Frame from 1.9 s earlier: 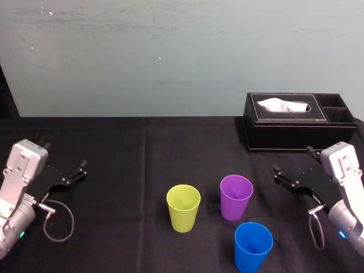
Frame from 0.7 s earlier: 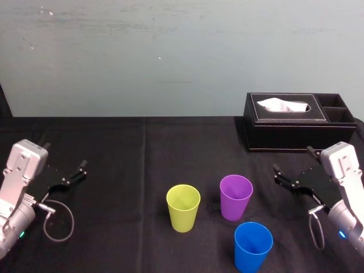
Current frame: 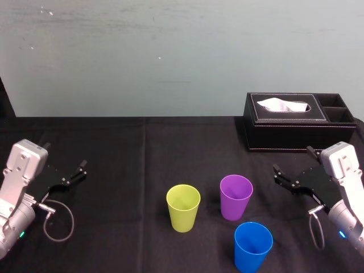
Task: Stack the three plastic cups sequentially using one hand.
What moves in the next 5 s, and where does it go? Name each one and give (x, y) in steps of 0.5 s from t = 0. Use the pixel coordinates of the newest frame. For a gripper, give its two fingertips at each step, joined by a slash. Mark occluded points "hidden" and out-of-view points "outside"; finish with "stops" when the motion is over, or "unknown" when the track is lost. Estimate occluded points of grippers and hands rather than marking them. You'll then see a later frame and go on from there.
robot's right gripper: (276, 164)/(307, 149) (276, 159)/(308, 144) (282, 179)/(314, 163) (289, 228)/(316, 203) (279, 262)/(300, 231) (261, 262)/(282, 232) (248, 263)/(269, 233) (240, 261)/(261, 233) (234, 259)/(255, 231) (231, 258)/(252, 230) (234, 254)/(249, 233)

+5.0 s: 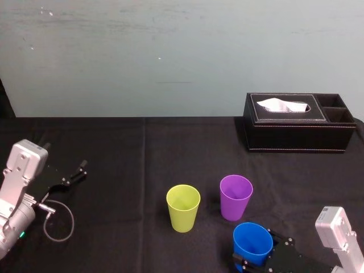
blue plastic cup: (252, 247) (250, 233) (220, 193) (199, 183) (185, 177) (183, 178) (182, 182) (182, 183) (183, 195) (184, 203) (184, 203)
robot's right gripper: (234, 254)/(249, 233) (231, 240)/(246, 219) (202, 201)/(217, 180) (175, 186)/(191, 166) (167, 183)/(182, 164) (167, 183)/(181, 164) (166, 188)/(180, 169) (166, 190)/(180, 171) (164, 193)/(183, 168) (164, 192)/(184, 166) (177, 180)/(198, 154)

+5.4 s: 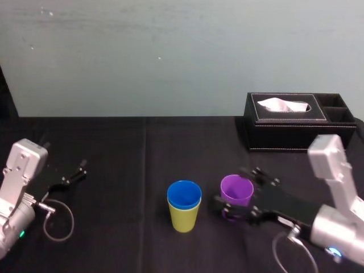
purple plastic cup: (235, 197) (235, 197) (235, 197) (235, 197) (235, 197) (235, 197) (235, 197) (236, 197) (236, 190) (225, 178) (208, 166)
robot's right gripper: (216, 199)/(239, 173) (243, 229)/(266, 206) (240, 230)/(263, 210) (234, 220)/(257, 201) (227, 212)/(250, 193) (223, 203)/(246, 185) (221, 203)/(244, 185) (223, 202)/(242, 186) (223, 198)/(240, 185) (212, 173)/(228, 157) (193, 162)/(208, 144)

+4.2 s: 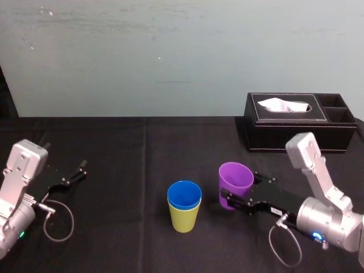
purple plastic cup: (235, 185) (218, 173) (201, 161) (190, 167) (186, 174) (185, 175) (185, 177) (185, 180) (185, 186) (184, 192) (184, 199)
robot's right gripper: (222, 189)/(238, 175) (203, 163)/(219, 147) (187, 164)/(202, 146) (176, 175)/(191, 156) (174, 180)/(187, 162) (173, 183)/(187, 164) (174, 183)/(187, 165) (173, 184)/(187, 166) (172, 188)/(190, 163) (185, 164)/(208, 141) (217, 164)/(246, 150)

